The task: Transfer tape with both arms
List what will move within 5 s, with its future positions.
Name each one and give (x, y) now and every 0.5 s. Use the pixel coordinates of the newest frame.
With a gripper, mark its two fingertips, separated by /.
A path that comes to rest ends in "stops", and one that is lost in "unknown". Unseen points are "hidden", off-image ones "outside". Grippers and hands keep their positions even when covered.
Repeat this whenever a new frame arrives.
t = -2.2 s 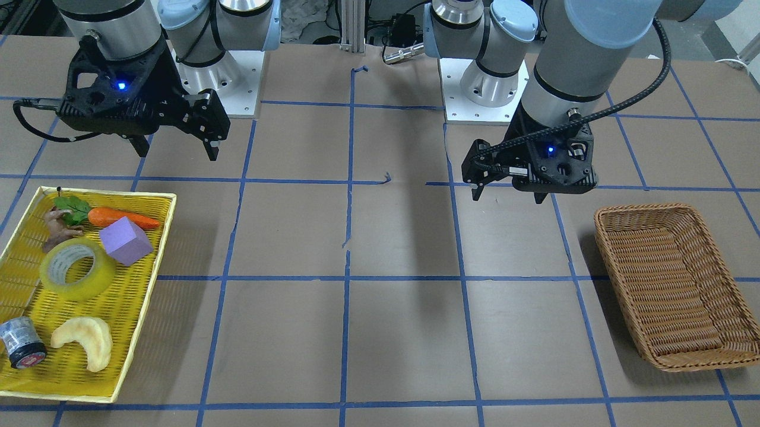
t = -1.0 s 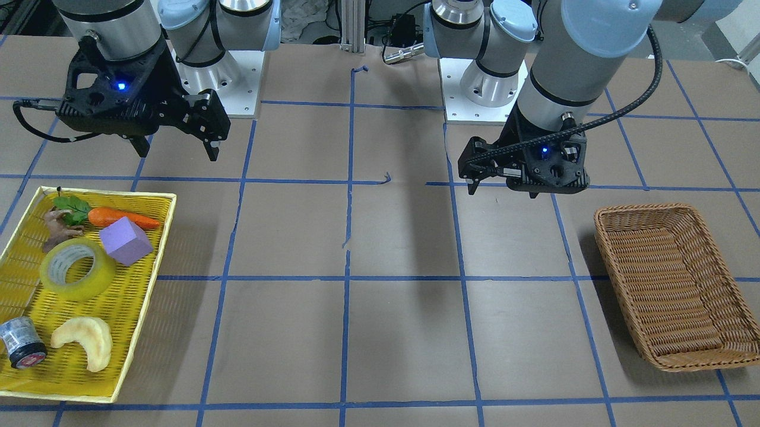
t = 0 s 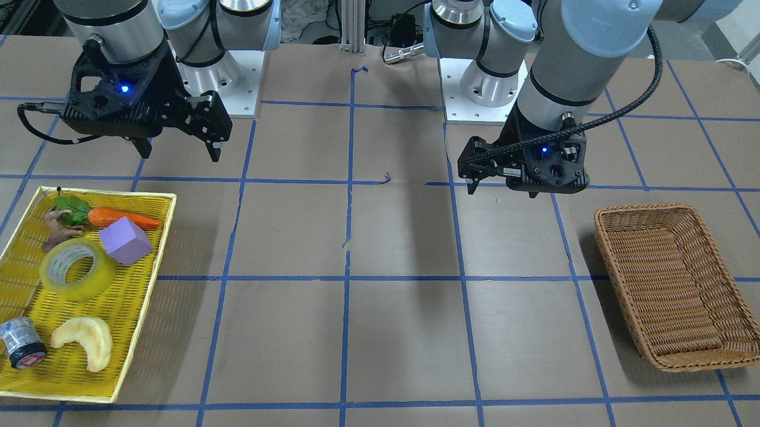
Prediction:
yellow tape roll: (77, 269) (77, 269) (77, 269) (77, 269) (77, 269) (77, 269) (77, 269) (74, 272) (66, 277) (57, 283) (148, 310)
robot's right gripper: (215, 157)/(152, 154) (219, 157)/(157, 155) (223, 156)/(161, 156) (197, 158)/(134, 157) (143, 166)/(79, 171) (69, 207)/(10, 227) (62, 255)/(12, 279) (73, 271)/(38, 288) (57, 278)/(46, 283) (36, 295)/(22, 301) (122, 322)/(108, 328)

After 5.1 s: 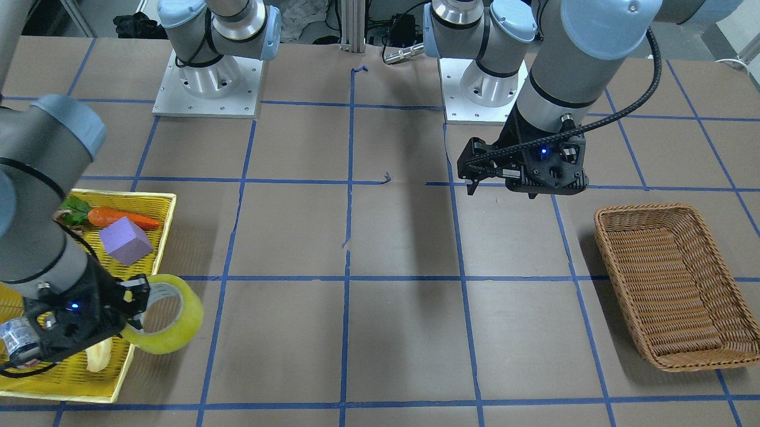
yellow tape roll: (161, 314) (263, 354) (305, 351) (341, 345) (351, 343) (351, 343) (351, 343) (351, 343) (351, 343) (351, 343) (388, 343)
robot's left gripper: (527, 194)/(472, 191) (527, 194)/(472, 192) (527, 195)/(472, 192) (524, 194)/(470, 191) (523, 195)/(469, 192) (514, 214)/(459, 210) (430, 263)/(377, 251) (393, 313)/(344, 302) (396, 350)/(348, 341) (401, 360)/(356, 351) (388, 354)/(371, 351)
robot's right gripper: (138, 326)/(125, 332) (242, 361)/(230, 365) (317, 353)/(306, 355) (339, 343)/(322, 345) (350, 324)/(301, 332) (301, 251)/(243, 256) (248, 170)/(188, 169) stops

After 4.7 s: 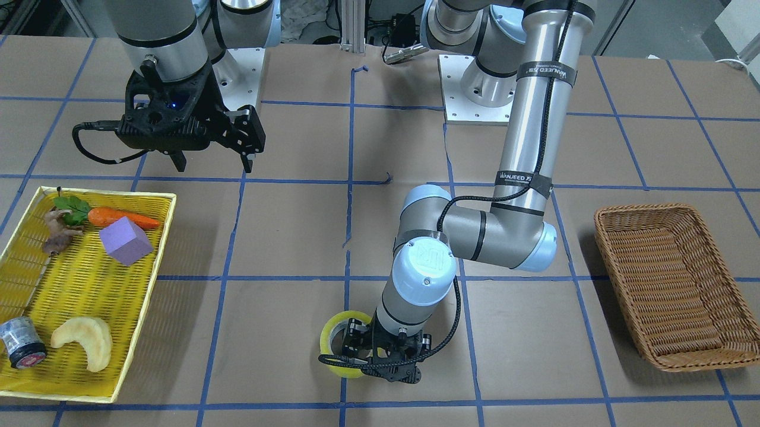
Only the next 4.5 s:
yellow tape roll: (351, 343) (406, 343) (460, 344) (543, 326) (650, 291) (680, 276) (662, 273) stops
robot's left gripper: (401, 360)/(356, 352) (388, 353)/(378, 351) (449, 353)/(438, 352) (577, 338)/(566, 337) (702, 302)/(690, 301) (691, 271)/(682, 269) (702, 277)/(678, 274) (715, 284)/(667, 281) (620, 264)/(569, 264) (555, 214)/(501, 212)

